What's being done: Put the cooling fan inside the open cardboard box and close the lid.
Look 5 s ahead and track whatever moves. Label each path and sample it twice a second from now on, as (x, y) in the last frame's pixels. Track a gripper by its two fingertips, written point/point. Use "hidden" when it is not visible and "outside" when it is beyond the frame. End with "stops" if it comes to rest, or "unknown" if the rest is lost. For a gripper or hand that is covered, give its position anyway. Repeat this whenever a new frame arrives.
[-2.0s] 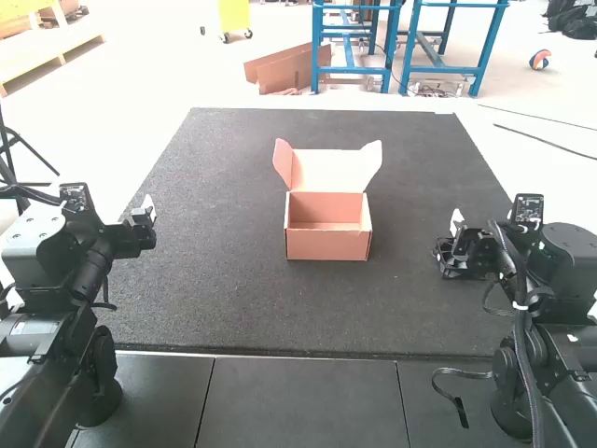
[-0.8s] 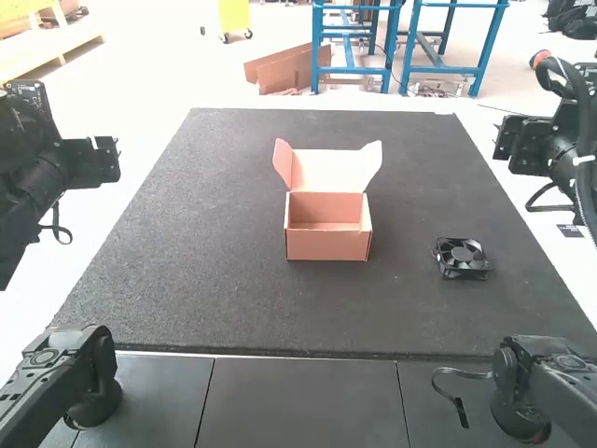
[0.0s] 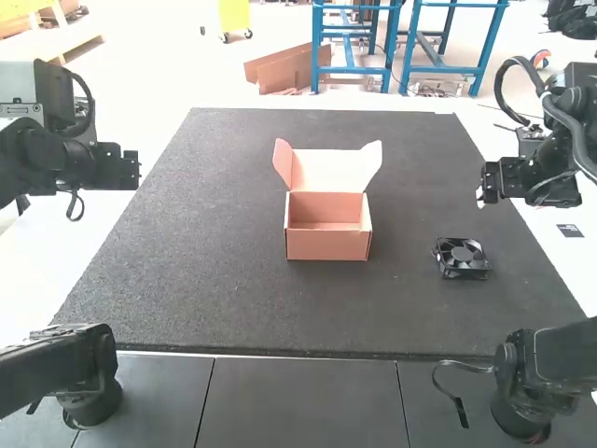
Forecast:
black cooling fan: (463, 259) (463, 259) (463, 259) (463, 259) (463, 259) (463, 259) (463, 259) (463, 259) (463, 259) (468, 257) (472, 234)
robot's left gripper: (75, 172)/(134, 171) (107, 169)/(161, 171) (114, 156)/(167, 159) stops
robot's right gripper: (482, 203)/(531, 204) (496, 225)/(544, 228) (486, 238)/(527, 240) (483, 245)/(522, 248) (481, 251)/(519, 254) (480, 256)/(518, 260) (479, 258)/(517, 262) (480, 252)/(518, 256) (479, 255)/(516, 259) (492, 259)/(492, 259) (490, 251)/(490, 251)

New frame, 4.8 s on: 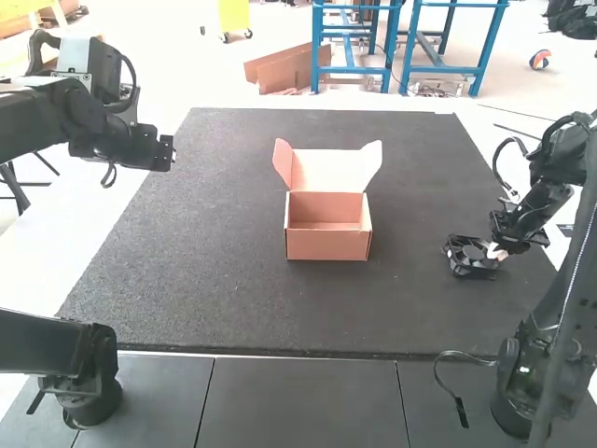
black cooling fan: (472, 257) (473, 199) (378, 185) (360, 194) (342, 203) (325, 213) (321, 223) (318, 230) stops
robot's left gripper: (118, 156)/(169, 159) (118, 167)/(169, 171) (114, 171)/(166, 176) (108, 169)/(161, 174) (108, 173)/(161, 177) (106, 174)/(160, 176) (113, 165)/(166, 167) (160, 146)/(208, 150) (189, 145)/(232, 148) (210, 133)/(250, 135) (225, 143)/(263, 145)
robot's right gripper: (491, 258)/(491, 258) (495, 205)/(495, 205) (404, 189)/(404, 189) (365, 198)/(365, 198) (347, 192)/(347, 192) (344, 211)/(344, 211) (318, 177)/(347, 180) (349, 133)/(388, 139) (368, 134)/(405, 139) (359, 138)/(394, 144) (353, 145)/(386, 152)

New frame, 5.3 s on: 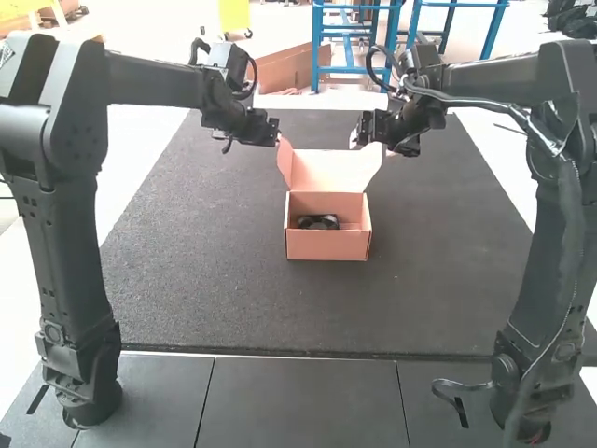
robot's left gripper: (240, 138)/(277, 140) (259, 140)/(296, 143) (259, 141)/(296, 144) (259, 141)/(296, 144) (258, 143)/(295, 146) (256, 149)/(293, 152) (259, 153)/(296, 157) (259, 155)/(297, 160) (255, 160)/(293, 165) (251, 167)/(290, 172) (238, 172)/(278, 179)
robot's right gripper: (353, 145)/(386, 151) (358, 146)/(382, 151) (367, 145)/(378, 147) (376, 143)/(380, 144) (377, 144)/(377, 144) (376, 148)/(376, 148) (381, 160)/(381, 160) (383, 168)/(383, 168) (370, 177)/(370, 177) (365, 193)/(365, 193) (371, 218)/(371, 218)

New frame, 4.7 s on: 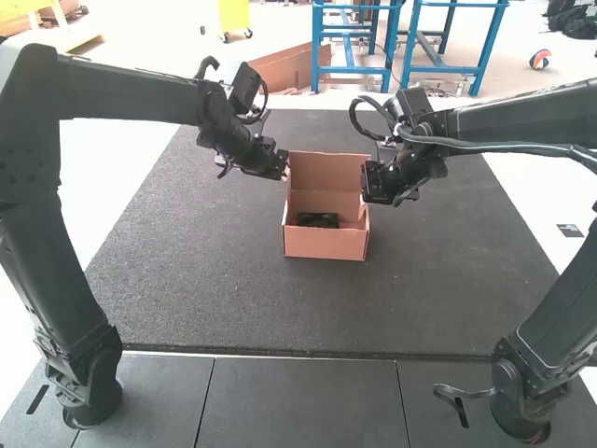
cardboard box with hinged lid: (326, 205) (328, 209) (330, 213) (330, 215) (330, 216) (330, 223) stops
robot's left gripper: (248, 170)/(286, 176) (235, 157)/(276, 165) (236, 116)/(278, 124) (265, 130)/(304, 140) (267, 148)/(305, 160) (259, 180)/(295, 195) (256, 187)/(291, 204) (239, 45)/(287, 54) (190, 38)/(241, 37) (171, 126)/(219, 131) (149, 175)/(198, 185)
robot's right gripper: (363, 201)/(363, 201) (367, 221)/(377, 220) (365, 160)/(404, 161) (434, 143)/(478, 146) (426, 165)/(469, 168) (421, 171)/(462, 174) (420, 176)/(461, 179) (423, 168)/(464, 171) (437, 98)/(484, 98) (441, 136)/(490, 133) (457, 163)/(511, 158)

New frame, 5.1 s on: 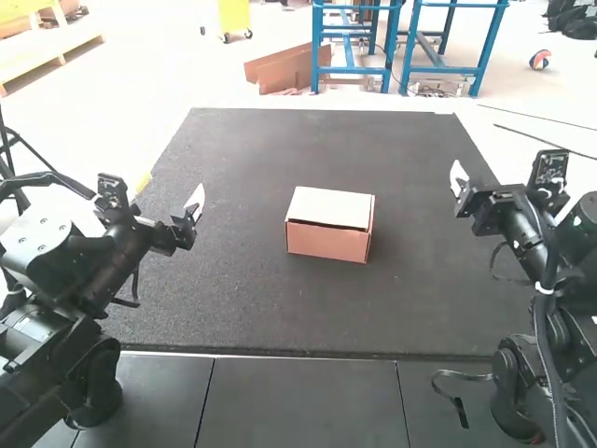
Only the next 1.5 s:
robot's left gripper: (151, 182)/(201, 192) (136, 201)/(186, 203) (103, 211)/(156, 205) (103, 210)/(155, 204)
robot's right gripper: (457, 170)/(511, 164) (454, 201)/(506, 198) (450, 218)/(500, 215) (450, 218)/(500, 216)

